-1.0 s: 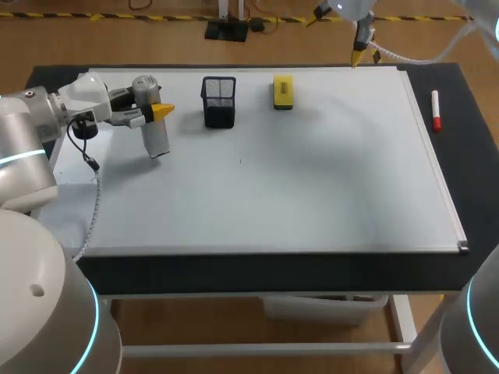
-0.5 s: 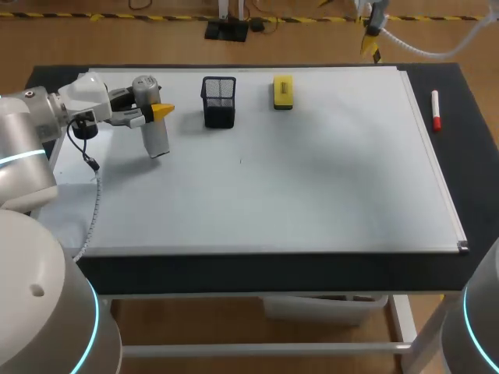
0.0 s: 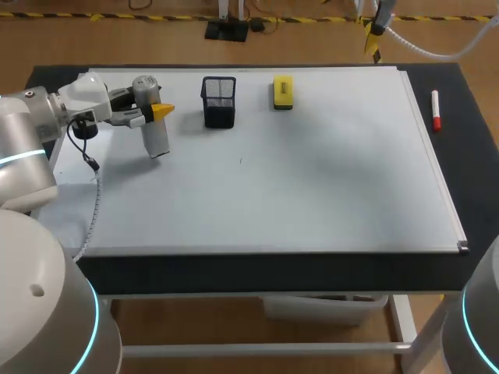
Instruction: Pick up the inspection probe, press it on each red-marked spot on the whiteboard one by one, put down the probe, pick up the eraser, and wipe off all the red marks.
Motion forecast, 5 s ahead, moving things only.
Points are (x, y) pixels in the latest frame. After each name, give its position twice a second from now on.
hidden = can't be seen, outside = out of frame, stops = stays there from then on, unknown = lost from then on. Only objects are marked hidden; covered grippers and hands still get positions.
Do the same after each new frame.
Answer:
gray cylindrical inspection probe: (152, 117) (157, 100) (174, 71) (193, 48) (205, 42) (212, 43) (214, 49) (216, 55) (218, 63) (218, 71) (219, 77)
robot's left gripper: (160, 97) (166, 80) (180, 47) (204, 23) (216, 23) (223, 26) (225, 31) (227, 39) (229, 47) (230, 56) (230, 61)

